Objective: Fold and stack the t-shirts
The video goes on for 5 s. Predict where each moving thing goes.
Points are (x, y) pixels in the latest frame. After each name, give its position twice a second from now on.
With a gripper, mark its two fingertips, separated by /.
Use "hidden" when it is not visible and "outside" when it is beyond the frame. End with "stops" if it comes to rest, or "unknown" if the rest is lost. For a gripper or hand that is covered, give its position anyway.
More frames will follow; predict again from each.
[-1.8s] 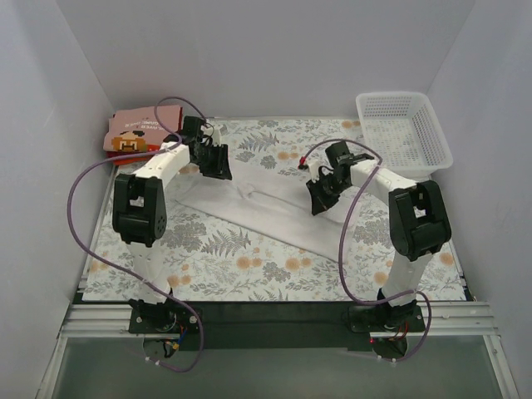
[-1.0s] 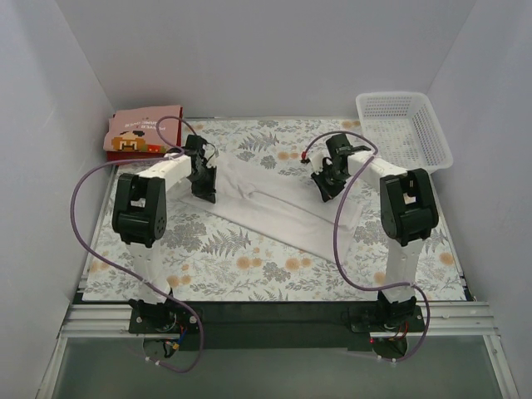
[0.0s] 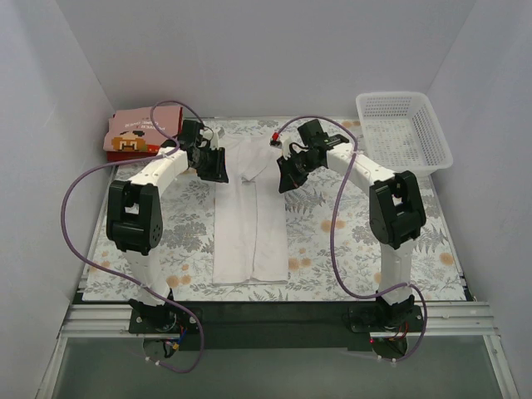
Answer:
white t-shirt: (250, 211) (255, 206) (264, 191) (264, 186) (263, 185) (263, 185) (263, 185) (264, 187) (264, 189) (264, 180) (264, 174)
robot's left gripper: (222, 181)/(228, 181) (223, 199)/(229, 199) (233, 181)/(238, 181) (228, 172)/(245, 173) (218, 178)/(234, 197) (231, 238)/(237, 258) (236, 245)/(239, 263) (239, 249)/(240, 251) (237, 253)/(238, 255) (236, 214)/(237, 216) (237, 185)/(238, 186)
robot's right gripper: (279, 191)/(279, 191) (274, 194)/(275, 194) (289, 177)/(290, 176) (287, 167)/(297, 163) (289, 218)/(293, 204) (293, 249)/(293, 237) (292, 250)/(293, 244) (291, 244)/(291, 244) (297, 254)/(297, 254) (295, 222)/(295, 222) (293, 188)/(293, 188)

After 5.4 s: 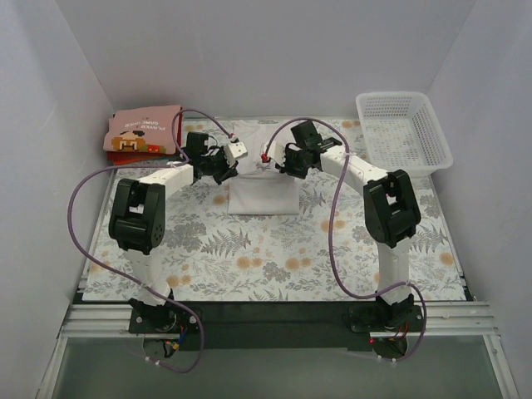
white t-shirt: (264, 169) (264, 167) (264, 167) (264, 167) (264, 172) (263, 187) (263, 213) (262, 210) (262, 212) (258, 243) (258, 244)
robot's left gripper: (237, 173)/(238, 174) (231, 157)/(238, 167) (230, 194)/(235, 204) (234, 205)/(238, 217) (237, 207)/(237, 208) (236, 196)/(236, 198) (230, 237)/(230, 239) (234, 194)/(234, 195) (236, 205)/(236, 206) (230, 227)/(234, 237) (256, 226)/(258, 238)
robot's right gripper: (289, 174)/(289, 174) (290, 170)/(295, 154) (289, 193)/(291, 184) (291, 216)/(292, 208) (293, 209)/(293, 209) (294, 197)/(294, 197) (299, 246)/(299, 246) (293, 202)/(293, 202) (293, 205)/(293, 205) (293, 226)/(295, 220) (267, 213)/(267, 212)

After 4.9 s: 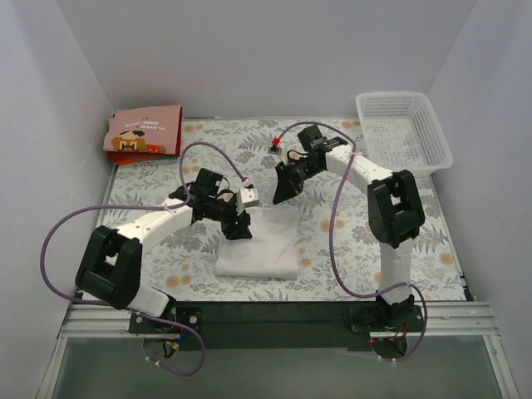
robot's left gripper: (250, 224)/(252, 236) (260, 231)/(262, 242) (261, 237)/(262, 238) (263, 213)/(263, 214) (260, 227)/(260, 229) (261, 239)/(261, 241) (267, 213)/(267, 215) (264, 205)/(264, 207) (259, 215)/(259, 217) (260, 193)/(263, 206) (233, 198)/(240, 203)
robot's right gripper: (272, 203)/(273, 202) (259, 219)/(259, 218) (260, 229)/(260, 229) (261, 232)/(261, 232) (261, 220)/(262, 220) (260, 224)/(260, 224) (259, 227)/(259, 227) (260, 227)/(261, 227) (260, 215)/(265, 210) (274, 183)/(283, 174) (293, 206)/(300, 203)

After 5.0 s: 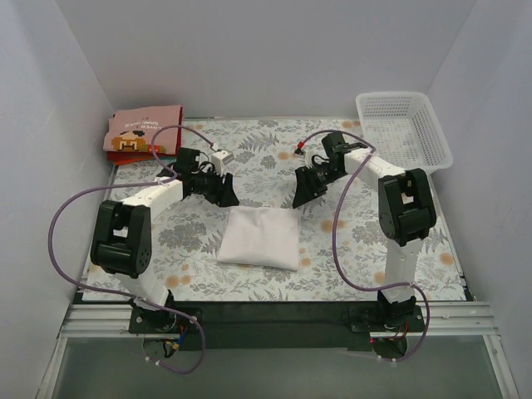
white t-shirt: (259, 239) (259, 239) (259, 239) (259, 237) (259, 225) (260, 218) (259, 217) (260, 216) (261, 215) (263, 216) (265, 217)
robot's left gripper: (233, 198)/(240, 203) (230, 208)/(236, 209) (230, 209)/(235, 210) (231, 205)/(232, 205) (223, 196)/(224, 196) (213, 184)/(226, 186) (245, 193)/(249, 192) (240, 194)/(244, 193) (255, 225)/(256, 224) (244, 232)/(245, 231) (251, 239)/(252, 239)
robot's right gripper: (293, 206)/(300, 203) (293, 210)/(299, 208) (292, 214)/(295, 213) (294, 214)/(294, 214) (298, 202)/(298, 202) (296, 189)/(306, 185) (269, 196)/(269, 196) (280, 201)/(280, 201) (260, 229)/(260, 229) (274, 238)/(274, 238) (262, 246)/(262, 246)

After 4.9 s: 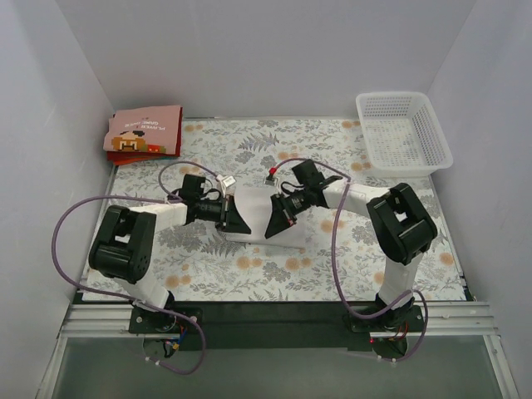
white t-shirt: (265, 217) (266, 217) (269, 217) (272, 214) (274, 210) (274, 206) (274, 206) (274, 206) (272, 206) stops
robot's left gripper: (250, 231)/(251, 231) (245, 240)/(246, 239) (244, 214)/(245, 214) (251, 188)/(252, 187) (236, 183)/(241, 178) (191, 183)/(201, 173) (180, 206)/(191, 191) (183, 217)/(193, 201) (213, 222)/(222, 202) (230, 210)/(240, 190) (240, 206)/(247, 193)
robot's right gripper: (265, 236)/(265, 236) (280, 249)/(280, 249) (285, 211)/(285, 211) (293, 199)/(293, 199) (294, 182)/(298, 181) (253, 194)/(259, 184) (240, 241)/(243, 230) (244, 235)/(244, 235) (241, 223)/(241, 223) (234, 217)/(234, 217) (232, 216)/(232, 216)

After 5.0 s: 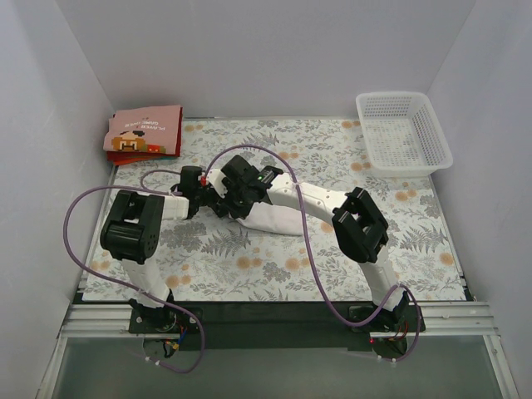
white t-shirt: (269, 206) (268, 206) (255, 196) (226, 163) (207, 143) (194, 127) (187, 112) (183, 106) (169, 111) (156, 121) (150, 124)
robot's left gripper: (238, 206)/(247, 191) (245, 203)/(249, 197) (235, 192)/(236, 191) (213, 147)/(215, 146) (191, 126)/(193, 126) (185, 111)/(187, 111) (179, 97)/(182, 97) (173, 90)/(176, 91) (152, 93)/(155, 93) (138, 106)/(140, 107) (124, 116)/(127, 116)
robot's right gripper: (233, 216)/(233, 216) (231, 215)/(231, 215) (248, 199)/(260, 183) (277, 191)/(294, 175) (280, 194)/(297, 178) (280, 194)/(296, 178) (280, 194)/(296, 178) (280, 194)/(296, 178) (280, 194)/(297, 178) (280, 196)/(296, 181) (280, 199)/(296, 184)

